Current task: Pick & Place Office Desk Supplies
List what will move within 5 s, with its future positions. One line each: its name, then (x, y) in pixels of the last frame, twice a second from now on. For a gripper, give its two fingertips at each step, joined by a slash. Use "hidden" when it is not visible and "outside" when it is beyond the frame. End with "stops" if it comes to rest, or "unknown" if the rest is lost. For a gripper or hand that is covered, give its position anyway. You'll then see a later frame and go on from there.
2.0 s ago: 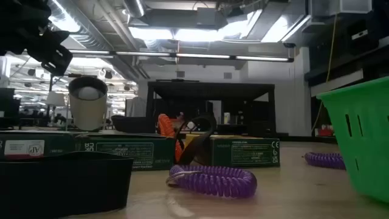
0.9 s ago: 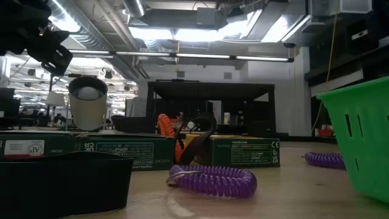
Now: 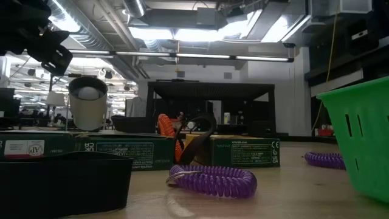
robot's left gripper: (59, 42)/(39, 26) (59, 42)/(39, 26) (59, 42)/(39, 26) (59, 42)/(39, 26) (60, 42)/(40, 26) (82, 34)/(70, 18) (90, 45)/(82, 33) (99, 56)/(98, 50) (105, 57)/(105, 54) (129, 88)/(125, 88) (153, 91)/(144, 93)
robot's right gripper: outside outside outside outside outside outside outside/(345, 7) (323, 4)/(315, 18) (307, 17)/(305, 29) (272, 25)/(276, 33) (266, 23)/(270, 30)

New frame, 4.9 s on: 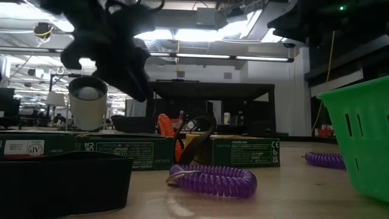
black elastic band: (134, 124) (134, 124) (134, 124) (134, 125) (134, 124) (118, 107) (54, 61) hidden hidden hidden hidden
robot's left gripper: (151, 95)/(142, 98) (142, 99)/(131, 99) (140, 98)/(122, 95) (137, 131)/(119, 131) (129, 134)/(124, 134) (129, 103)/(128, 103) (32, 7)/(31, 6) outside outside outside outside
robot's right gripper: (266, 24)/(271, 31) (266, 22)/(270, 30) (265, 21)/(269, 29) (265, 23)/(269, 31) (265, 23)/(269, 31) (265, 23)/(269, 31) (265, 23)/(269, 30) (265, 20)/(268, 30) (261, 29)/(264, 38) stops

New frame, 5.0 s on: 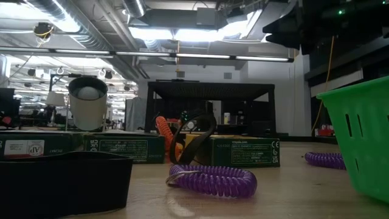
black elastic band: (63, 184) (63, 184) (63, 184) (63, 184) (63, 184) (63, 185) (63, 174) hidden hidden hidden hidden
robot's left gripper: outside (77, 16)/outside (122, 109)/(86, 95) (123, 129)/(68, 117) (117, 128)/(63, 109) (114, 168)/(52, 162) (86, 186)/(67, 187) (36, 55)/(34, 55) outside outside outside

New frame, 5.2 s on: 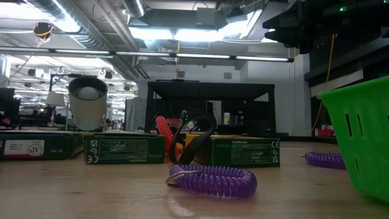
robot's left gripper: outside outside (38, 5)/outside (136, 78)/(142, 76) (147, 132)/(158, 133) (160, 125)/(173, 121) (150, 124)/(163, 122) (144, 147)/(159, 147) (152, 143)/(156, 144) (133, 83)/(133, 83) outside

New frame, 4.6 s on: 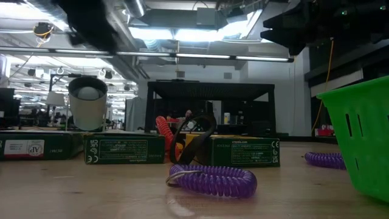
green crayon box: (124, 148) (124, 148) (124, 148) (124, 148) (124, 148) (124, 148) (124, 148) (124, 148) (124, 148) (119, 148) (111, 149)
robot's left gripper: (104, 42)/(104, 41) outside outside outside (25, 54)/(19, 41) (139, 78)/(149, 73) (169, 120)/(179, 120) (169, 118)/(179, 117) (165, 120)/(178, 118) (156, 143)/(169, 145) (158, 147)/(167, 149)

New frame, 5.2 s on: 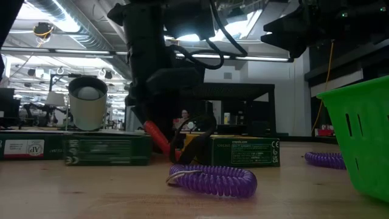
black elastic band: (193, 140) (193, 140) (193, 140) (193, 140) (193, 140) (193, 140) (193, 140) (187, 146) (182, 153) (179, 157) (179, 157)
black elastic band: (159, 146) (120, 82) (47, 32) hidden hidden hidden hidden hidden hidden hidden hidden
robot's left gripper: (161, 148)/(164, 149) (167, 87)/(167, 87) (36, 38)/(36, 38) outside outside outside (125, 31)/(128, 14) (197, 120)/(204, 117) (208, 109)/(216, 99) (182, 90)/(183, 69) (175, 84)/(163, 75)
robot's right gripper: (262, 27)/(259, 37) (262, 29)/(259, 39) (262, 31)/(259, 41) (262, 30)/(259, 40) (262, 30)/(259, 40) (262, 31)/(259, 40) (262, 31)/(259, 40) (262, 33)/(259, 43) stops

